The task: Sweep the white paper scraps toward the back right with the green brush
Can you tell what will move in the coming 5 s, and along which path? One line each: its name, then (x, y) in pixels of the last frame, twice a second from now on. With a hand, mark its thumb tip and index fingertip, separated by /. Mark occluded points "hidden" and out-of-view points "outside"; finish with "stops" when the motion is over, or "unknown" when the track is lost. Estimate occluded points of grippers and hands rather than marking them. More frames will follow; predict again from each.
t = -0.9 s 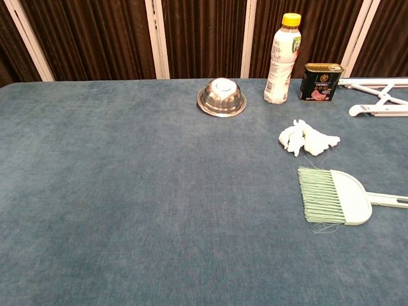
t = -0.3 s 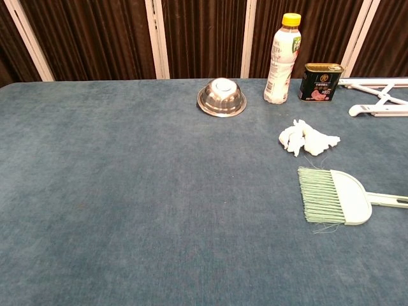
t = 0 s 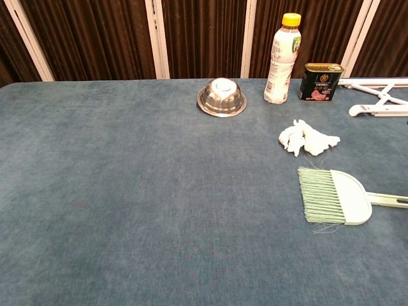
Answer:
green hand brush: (344, 197) (344, 197) (344, 197) (345, 196) (342, 194) (332, 166) (308, 135) (297, 126) (350, 112) (385, 85) (350, 100)
white paper scraps: (307, 138) (307, 138) (307, 138) (307, 138) (307, 138) (307, 138) (307, 138) (307, 138) (327, 131) (343, 132) (346, 133)
robot hand with orange thumb: outside (399, 198)/(388, 175) (391, 209)/(382, 188) (388, 209)/(385, 193) (386, 203)/(385, 189) (380, 166)/(378, 153) (351, 128)/(349, 114) (334, 115)/(332, 103) outside outside (394, 82)/(391, 70)

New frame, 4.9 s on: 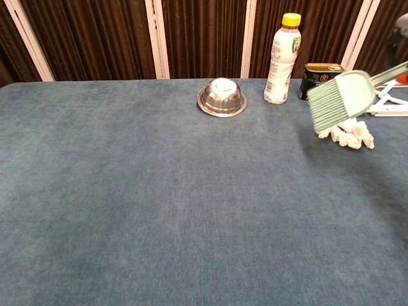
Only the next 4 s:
green hand brush: (351, 97) (339, 119) (398, 112) (407, 92) (372, 131) (341, 167) (336, 189) (338, 198) (338, 198)
white paper scraps: (346, 133) (346, 133) (384, 132) (392, 128) (389, 129) stops
robot hand with orange thumb: (397, 78)/(393, 67) (375, 104)/(374, 93) outside outside outside (391, 155)/(388, 141) (394, 170)/(384, 149) (407, 166)/(389, 133) outside

